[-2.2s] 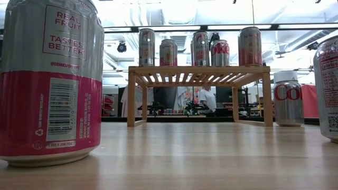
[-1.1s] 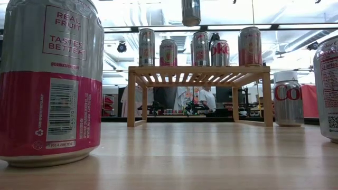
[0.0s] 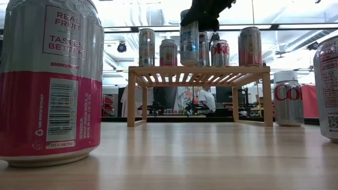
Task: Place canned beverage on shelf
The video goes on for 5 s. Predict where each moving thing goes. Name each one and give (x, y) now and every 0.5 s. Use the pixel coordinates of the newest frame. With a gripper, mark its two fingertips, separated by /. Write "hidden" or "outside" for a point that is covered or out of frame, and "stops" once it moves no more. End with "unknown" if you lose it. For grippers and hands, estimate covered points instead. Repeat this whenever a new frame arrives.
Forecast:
robot's right gripper: (183, 23)/(188, 30) (179, 28)/(185, 35) (179, 28)/(185, 37) (180, 22)/(186, 31) outside/(188, 7) outside (200, 10)/(200, 10) (193, 18)/(193, 18) (195, 20)/(195, 20) (198, 16)/(198, 16) outside

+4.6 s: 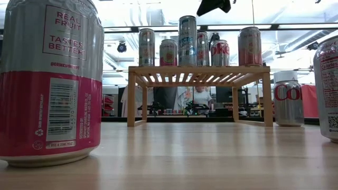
robot's right gripper: (199, 15)/(199, 15) outside outside (289, 23)/(289, 23) (302, 57)/(302, 57) (292, 65)/(292, 66) (288, 64)/(286, 65) (288, 63)/(285, 64) (288, 63)/(288, 63) (295, 72)/(295, 72) (291, 79)/(291, 79)

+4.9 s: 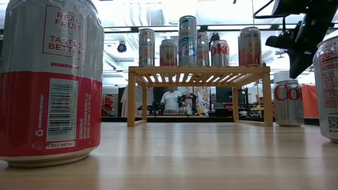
silver Diet Coke can: (288, 103) (291, 103) (294, 103) (296, 102) (296, 102) (296, 102) (296, 102) (295, 102) (294, 102) (284, 74) (272, 38)
robot's right gripper: (293, 77)/(293, 77) (292, 83)/(292, 83) (299, 82)/(299, 82) (294, 73)/(294, 73) (289, 68)/(289, 68) (288, 65)/(297, 68) (286, 73)/(299, 76) (288, 79)/(301, 80) (284, 91)/(297, 92) (284, 82)/(297, 85) (273, 29)/(286, 41)

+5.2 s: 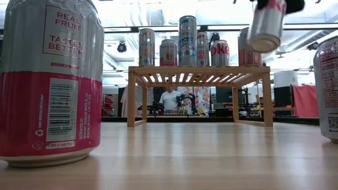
silver Diet Coke can: (267, 24) (243, 15) (219, 19) (215, 32) (215, 39) (216, 42) (216, 44) (218, 45) stops
robot's right gripper: (263, 9)/(274, 24) outside/(251, 13) (215, 5)/(229, 16) (210, 25)/(223, 31) (210, 30)/(223, 36) (211, 31)/(223, 36) (212, 34)/(224, 39) stops

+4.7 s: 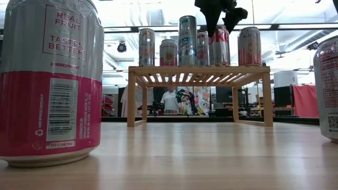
robot's right gripper: (213, 35)/(225, 39) (212, 35)/(225, 40) (210, 31)/(224, 37) (206, 4)/(218, 14) (212, 10)/(213, 10) (215, 12)/(215, 12) (216, 28)/(216, 28) (223, 30)/(223, 30) (217, 23)/(217, 23) (222, 29)/(222, 29) (223, 24)/(223, 24)

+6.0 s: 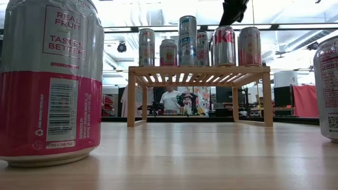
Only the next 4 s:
robot's right gripper: (220, 31)/(220, 31) (217, 28)/(217, 28) (219, 32)/(219, 32) (220, 32)/(220, 32) (220, 29)/(220, 29) (223, 35)/(223, 35) (222, 35)/(222, 35) (219, 40)/(219, 40) (218, 39)/(218, 40)

